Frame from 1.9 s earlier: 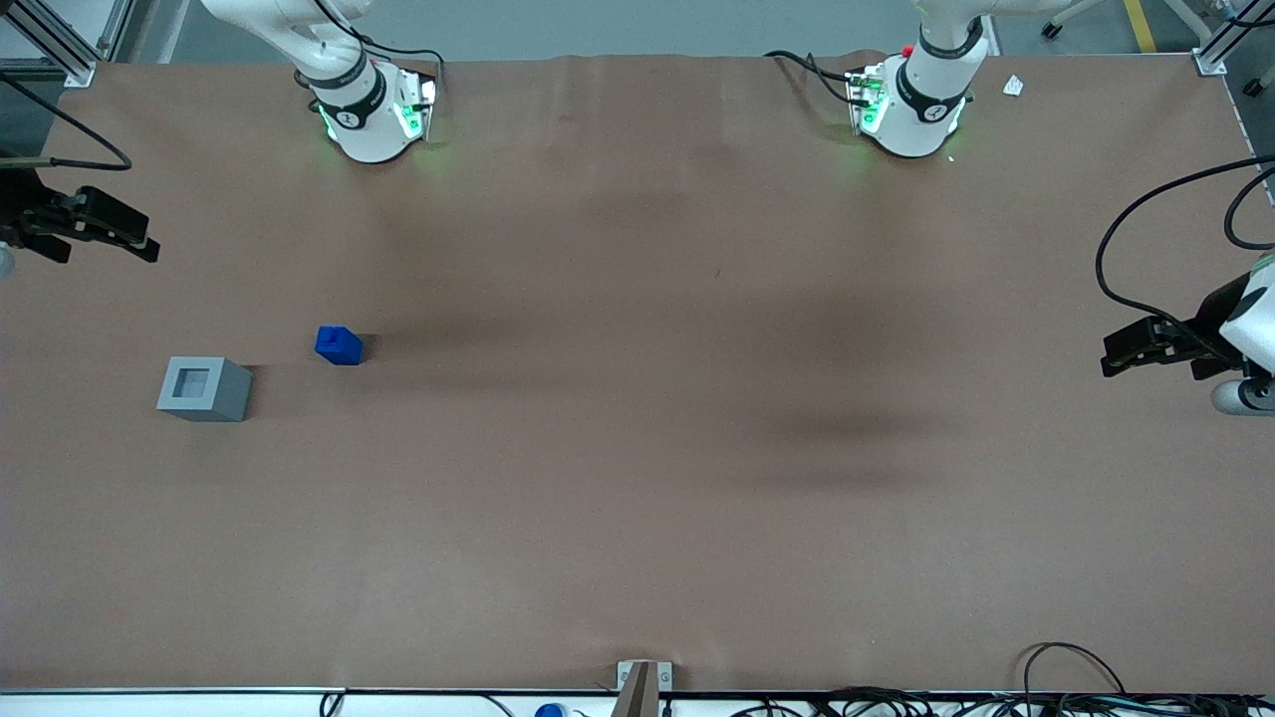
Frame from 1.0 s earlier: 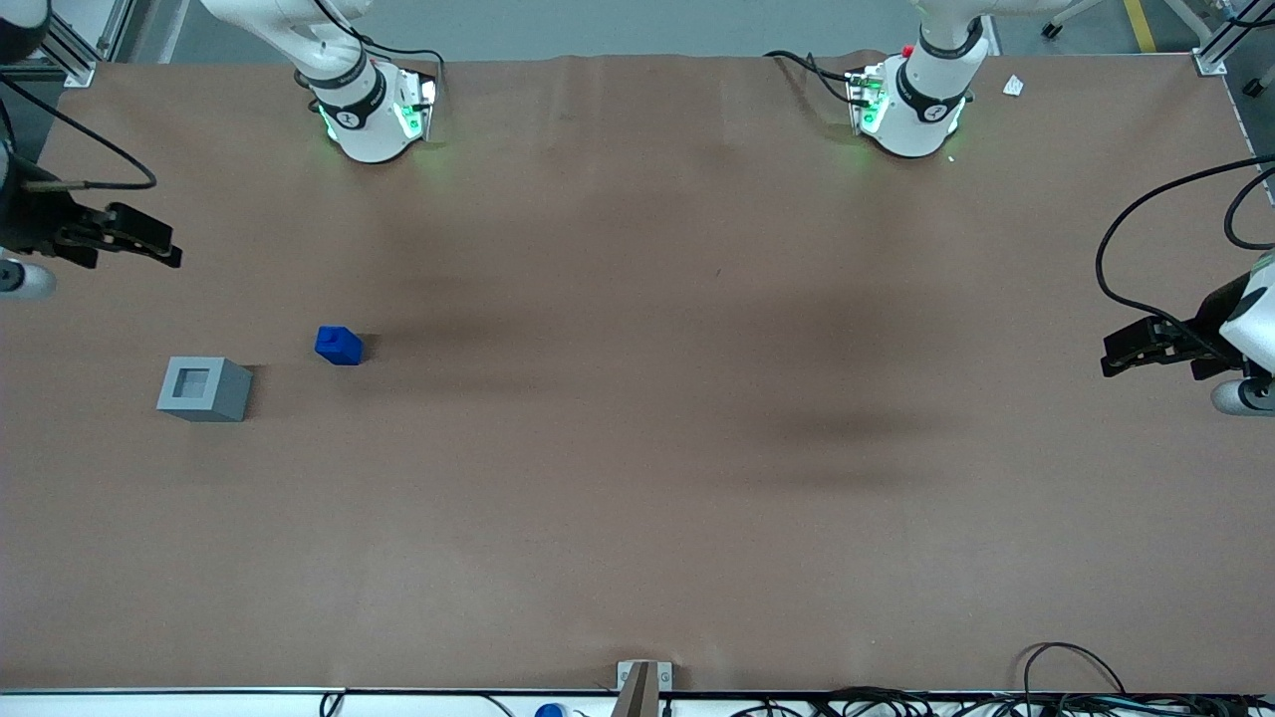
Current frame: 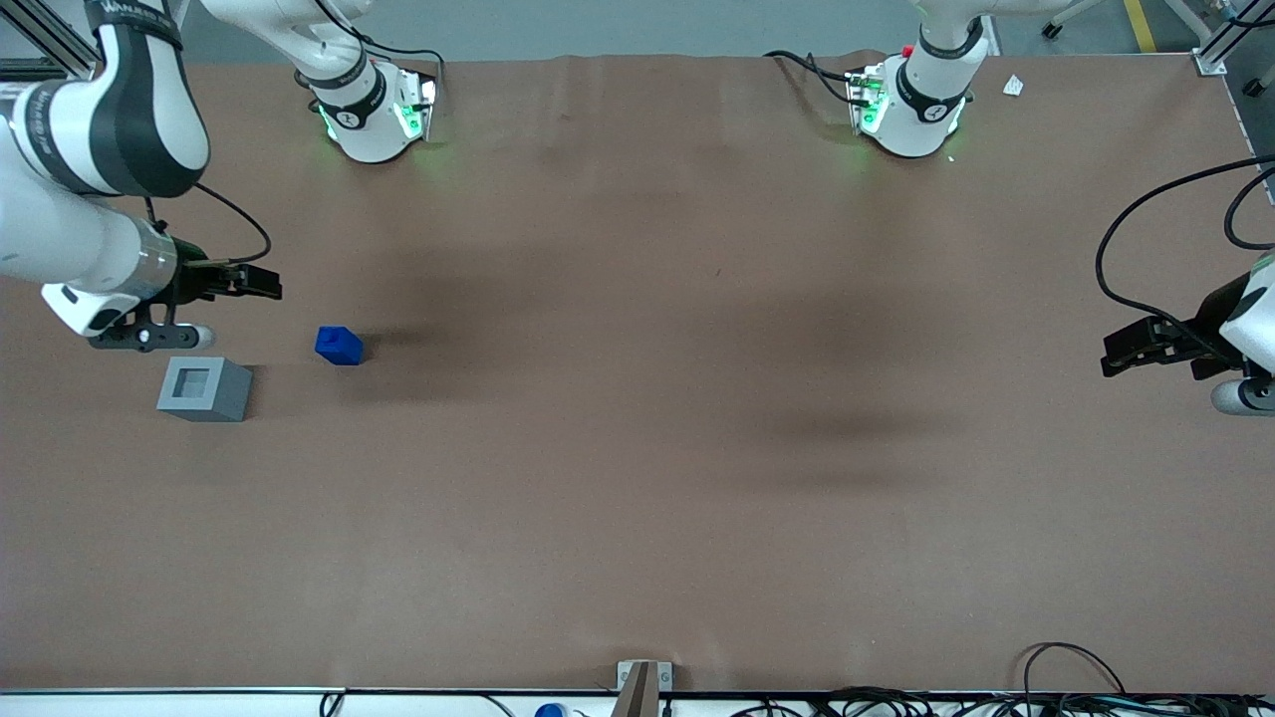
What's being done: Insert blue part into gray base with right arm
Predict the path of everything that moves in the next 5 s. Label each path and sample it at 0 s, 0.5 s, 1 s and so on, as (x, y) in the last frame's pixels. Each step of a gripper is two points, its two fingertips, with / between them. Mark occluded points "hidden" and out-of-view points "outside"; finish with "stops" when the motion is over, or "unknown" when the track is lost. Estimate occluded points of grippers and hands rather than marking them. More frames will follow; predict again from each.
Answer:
blue part: (339, 345) (339, 345) (339, 345) (339, 345) (339, 345) (339, 345) (323, 345) (280, 347) (220, 353) (180, 362) (175, 378)
gripper: (217, 293)/(278, 292) (241, 304)/(298, 303) (273, 319)/(326, 319) (294, 325)/(343, 327) (309, 333)/(352, 334) (314, 337)/(350, 337) (313, 337)/(340, 338) (257, 339)/(285, 341) (195, 341)/(224, 346) (154, 351)/(184, 355) (150, 369)/(180, 372)

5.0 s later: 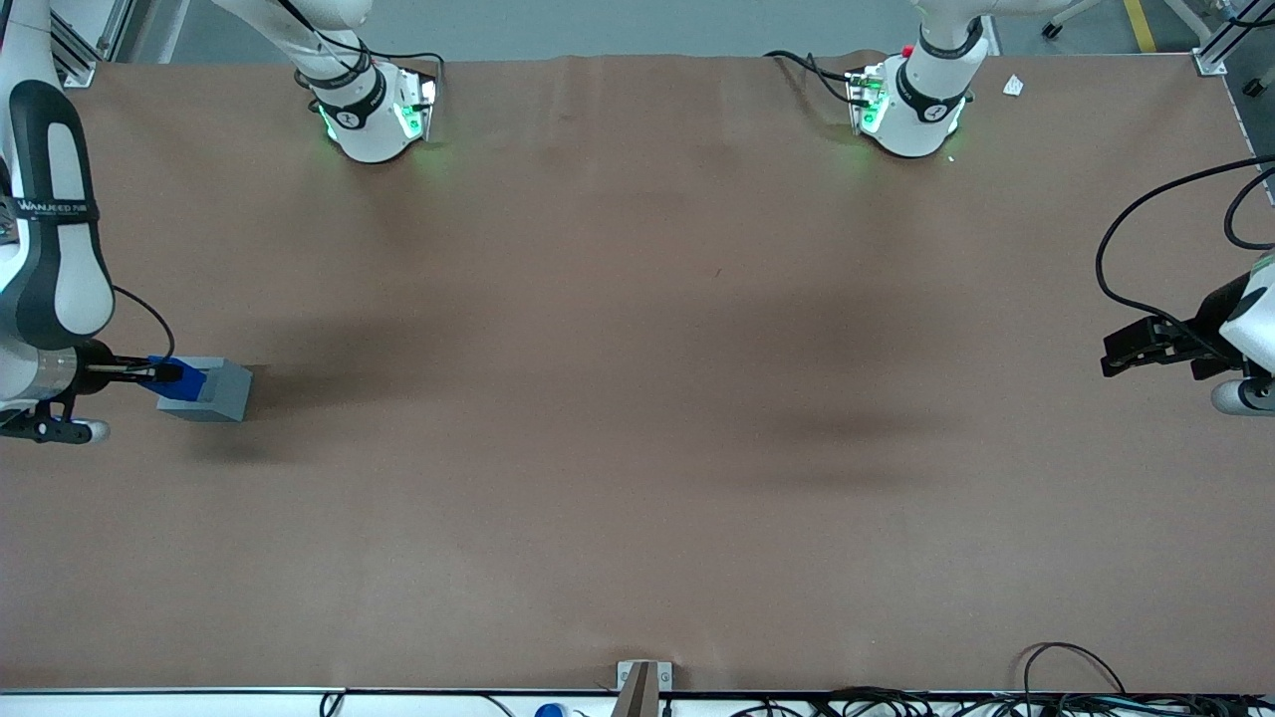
gripper: (149, 369)/(179, 372) (151, 367)/(179, 368) (150, 366)/(178, 367) (155, 367)/(183, 368) (156, 369)/(184, 370) (145, 373)/(192, 372) (156, 379)/(216, 377) (172, 338)/(241, 343) (91, 260)/(168, 265) (89, 216)/(166, 220) (87, 218)/(166, 212)

